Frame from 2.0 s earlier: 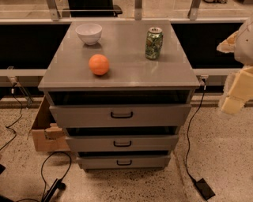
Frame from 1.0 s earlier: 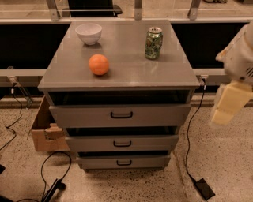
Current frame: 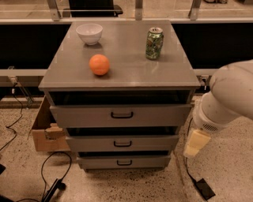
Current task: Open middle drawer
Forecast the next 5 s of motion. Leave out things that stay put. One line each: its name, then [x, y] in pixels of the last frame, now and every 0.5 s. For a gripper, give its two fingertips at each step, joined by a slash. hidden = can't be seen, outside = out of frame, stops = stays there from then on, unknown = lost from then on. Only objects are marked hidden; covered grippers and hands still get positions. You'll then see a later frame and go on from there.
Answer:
gray drawer with black handle: [122, 140] [122, 140] [122, 140] [122, 140] [122, 140] [122, 140] [122, 140] [122, 141] [123, 142] [123, 144] [122, 150]
robot gripper: [188, 157]/[192, 103] [182, 163]/[192, 116] [179, 169]/[187, 126] [175, 178]/[180, 141] [168, 184]/[173, 156] [164, 180]/[168, 156] [162, 173]/[165, 152] [159, 166]/[162, 147] [160, 161]/[162, 146] [160, 156]/[161, 145] [164, 160]/[166, 152]

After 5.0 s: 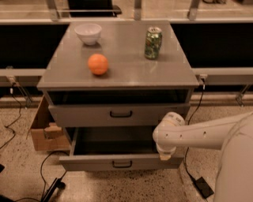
gray drawer with black handle: [122, 150] [123, 147] [123, 145] [123, 144] [123, 142] [123, 142] [123, 142] [123, 142] [123, 142] [123, 142] [123, 148]
robot gripper: [164, 160]/[166, 152] [165, 158]/[166, 150] [164, 159]/[166, 150] [164, 170]/[166, 150] [165, 172]/[167, 148] [166, 170]/[168, 146] [166, 171]/[168, 148] [164, 172]/[167, 150] [162, 172]/[165, 150] [160, 165]/[163, 146] [163, 159]/[164, 150]

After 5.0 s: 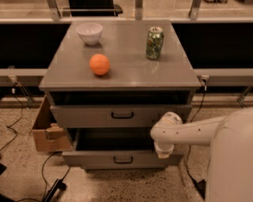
gray drawer with black handle: [123, 148] [123, 149] [123, 149] [122, 150] [122, 155] [122, 159] [122, 160] [122, 161] [123, 161] [123, 165] [123, 168]
robot gripper: [163, 159]/[164, 150] [164, 171]/[164, 152] [164, 175]/[164, 153] [164, 178]/[164, 159] [162, 181]/[164, 168] [162, 186]/[164, 174] [162, 187]/[164, 176] [163, 188]/[164, 179] [163, 190]/[164, 181] [165, 198]/[166, 189] outside

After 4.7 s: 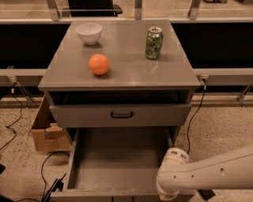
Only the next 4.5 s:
gray drawer with black handle: [123, 166] [123, 169] [123, 171] stops
robot gripper: [166, 200]/[167, 192] outside outside outside outside outside outside [168, 200]/[167, 191] [167, 199]/[164, 176] [190, 198]/[188, 159]

